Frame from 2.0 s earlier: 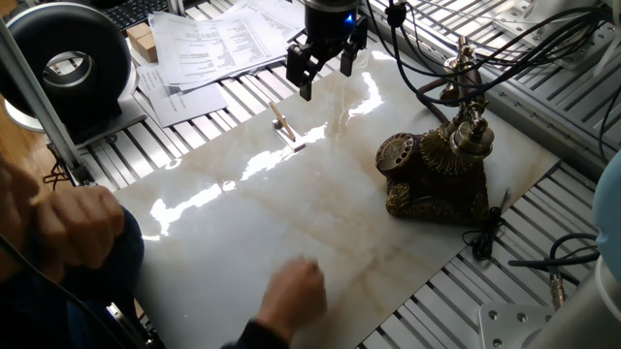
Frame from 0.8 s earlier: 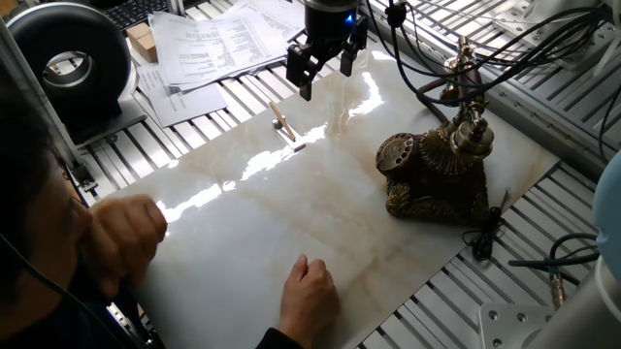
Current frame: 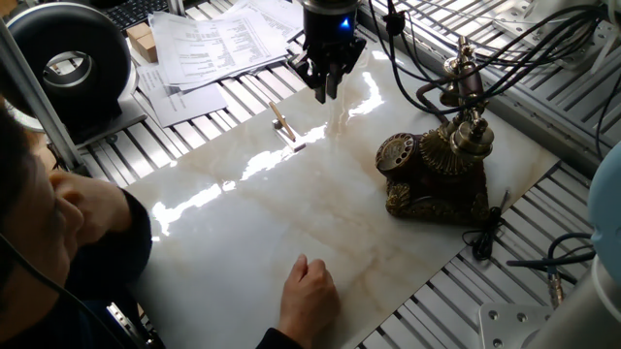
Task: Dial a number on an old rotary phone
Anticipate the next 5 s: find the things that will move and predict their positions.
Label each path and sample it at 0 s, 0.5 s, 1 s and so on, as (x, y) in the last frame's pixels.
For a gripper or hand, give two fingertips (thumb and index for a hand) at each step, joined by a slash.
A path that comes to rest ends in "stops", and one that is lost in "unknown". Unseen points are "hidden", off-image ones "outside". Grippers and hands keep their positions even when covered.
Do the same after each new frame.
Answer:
hand on the left: (53, 180)/(66, 204) (49, 192)/(60, 207) (47, 196)/(60, 211) (49, 198)/(62, 213) (56, 200)/(70, 219) (60, 202)/(74, 221) (60, 202)/(74, 221) (54, 173)/(70, 194) (93, 136)/(105, 159) (98, 128)/(106, 153) (97, 124)/(104, 150)
hand on the right: (303, 255)/(316, 262) (303, 255)/(316, 262) (303, 255)/(316, 262) (303, 255)/(316, 262) (303, 255)/(316, 262) (303, 255)/(316, 262) (303, 255)/(316, 262) (413, 139)/(470, 141) (447, 15)/(477, 27) outside outside
gripper: (326, 99)/(327, 98) (326, 100)/(327, 99) (320, 91)/(321, 91) (311, 81)/(312, 80) (303, 80)/(304, 80) (293, 70)/(294, 70) (285, 61)/(286, 61) (288, 65)/(291, 65) (285, 71)/(298, 67) (278, 70)/(292, 64) (276, 77)/(289, 71)

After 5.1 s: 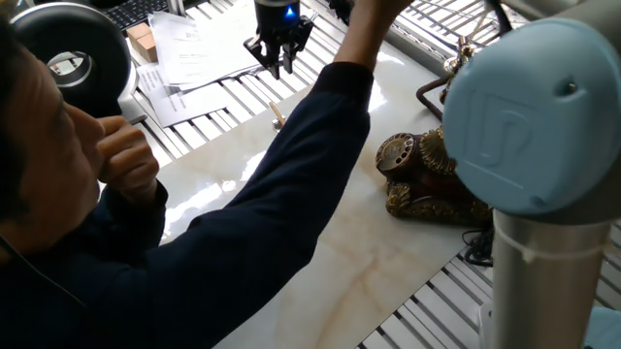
hand on the left: (97, 123)/(103, 149) (94, 122)/(100, 147) (92, 121)/(99, 145) (95, 119)/(104, 146) (103, 118)/(115, 150) (112, 133)/(125, 162) (120, 146)/(134, 173) (122, 146)/(136, 173) (124, 148)/(137, 174) (125, 149)/(138, 174) (126, 153)/(141, 178)
hand on the right: outside outside outside outside (356, 0)/(375, 2) (359, 0)/(378, 4) (362, 0)/(381, 5) (365, 0)/(385, 4) (375, 9)/(394, 10) (384, 18)/(403, 16) (352, 142)/(365, 151)
gripper: (275, 77)/(289, 71) (274, 84)/(287, 77) (274, 91)/(287, 84) (268, 96)/(281, 90) (264, 101)/(277, 95) (262, 104)/(275, 98) (262, 104)/(274, 98) (263, 97)/(276, 90) (262, 91)/(274, 85) (259, 95)/(271, 89) (261, 104)/(273, 99)

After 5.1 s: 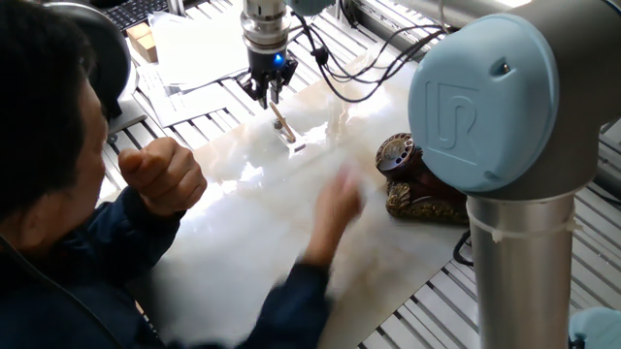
wooden stick: (282, 121) (282, 121) (282, 121) (284, 122) (284, 122) (284, 122) (283, 119) (286, 110) (293, 86) (302, 71) (311, 75)
hand on the left: (126, 154)/(142, 178) (131, 164)/(146, 186) (133, 169)/(147, 189) (133, 173)/(148, 191) (133, 176)/(149, 194) (134, 178)/(149, 196) (134, 181)/(149, 198) (134, 190)/(149, 206) (133, 192)/(150, 207) (149, 188)/(165, 205) (164, 184)/(178, 204)
hand on the right: (345, 167)/(357, 178) (329, 204)/(336, 203) (327, 205)/(333, 203) (328, 205)/(334, 202) (328, 205)/(334, 202) (328, 205)/(334, 202) (328, 205)/(334, 202) (329, 206)/(336, 203) (383, 192)/(413, 191) (433, 139)/(466, 156) (439, 128)/(469, 147)
gripper: (262, 106)/(274, 101) (266, 113)/(278, 107) (268, 116)/(279, 110) (270, 117)/(281, 112) (270, 117)/(279, 113) (272, 117)/(276, 115) (272, 116)/(272, 115) (277, 105)/(278, 104) (281, 81)/(282, 80) (286, 64)/(287, 63) (292, 71)/(293, 71)

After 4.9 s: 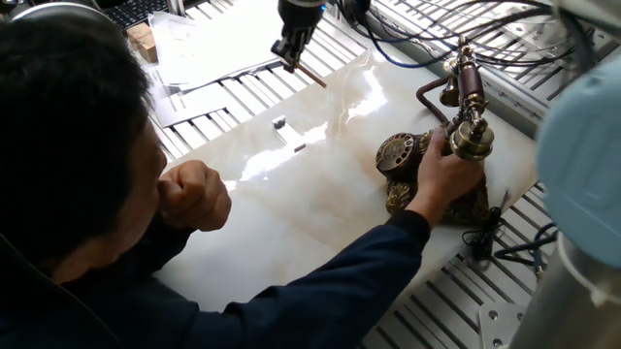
wooden stick: (308, 73) (317, 79) (316, 80) (318, 82) (333, 88) (360, 100) (375, 99) (375, 100) (375, 108) (376, 115) (379, 120)
hand on the left: (163, 184)/(177, 204) (168, 184)/(180, 204) (169, 184)/(181, 204) (167, 185)/(181, 204) (163, 188)/(181, 205) (170, 189)/(184, 207) (170, 190)/(185, 208) (172, 191)/(186, 209) (175, 194)/(188, 211) (179, 197)/(191, 213) (180, 199)/(192, 214)
gripper: (289, 68)/(289, 67) (297, 75)/(297, 74) (296, 76)/(296, 76) (296, 75)/(296, 75) (318, 83)/(318, 83) (342, 97)/(342, 96) (355, 95)/(355, 94) (355, 96)/(356, 95) (356, 103)/(356, 102) (356, 111)/(356, 110) (358, 114)/(359, 113)

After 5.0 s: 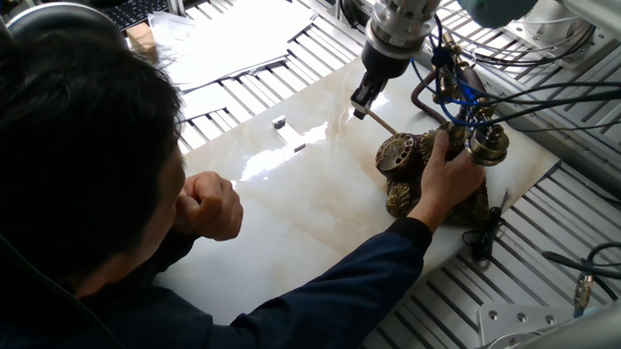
wooden stick: (379, 120) (383, 123) (391, 128) (391, 130) stops
hand on the left: (180, 199)/(192, 214) (182, 201)/(193, 216) (184, 202)/(194, 217) (185, 202)/(195, 218) (185, 203)/(195, 218) (186, 203)/(195, 218) (186, 203)/(196, 219) (187, 205)/(197, 220) (190, 207)/(199, 222) stops
gripper: (359, 114)/(359, 113) (364, 118)/(364, 117) (371, 122)/(371, 121) (372, 126)/(372, 125) (372, 126)/(372, 126) (371, 123)/(371, 123) (369, 124)/(369, 123) (369, 125)/(369, 124) (370, 128)/(371, 127) stops

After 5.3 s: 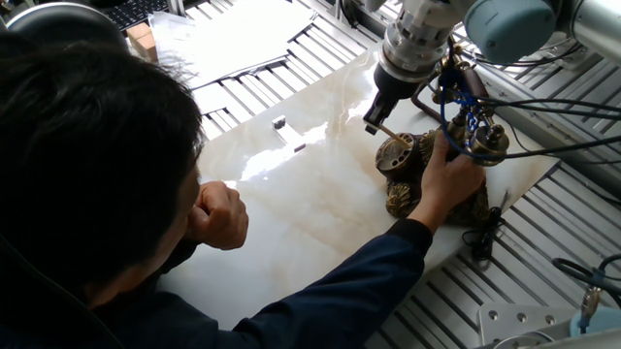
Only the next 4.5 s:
wooden stick: (390, 134) (389, 136) (388, 137) (386, 139) (383, 142) (380, 142) (368, 143) (366, 137) (371, 130) (384, 127)
hand on the right: (441, 131)/(470, 148) (440, 129)/(469, 148) (440, 128)/(469, 148) (439, 124)/(467, 143) (438, 120)/(465, 140) (436, 121)/(463, 141) (439, 119)/(462, 141) (438, 119)/(462, 141) (433, 119)/(461, 139) (430, 122)/(460, 138)
gripper: (374, 130)/(374, 129) (373, 131)/(373, 130) (371, 132)/(371, 131) (367, 133)/(368, 132) (365, 135)/(365, 134) (361, 135)/(361, 135) (352, 136)/(352, 136) (348, 134)/(348, 133) (356, 126)/(356, 125) (370, 124)/(370, 123)

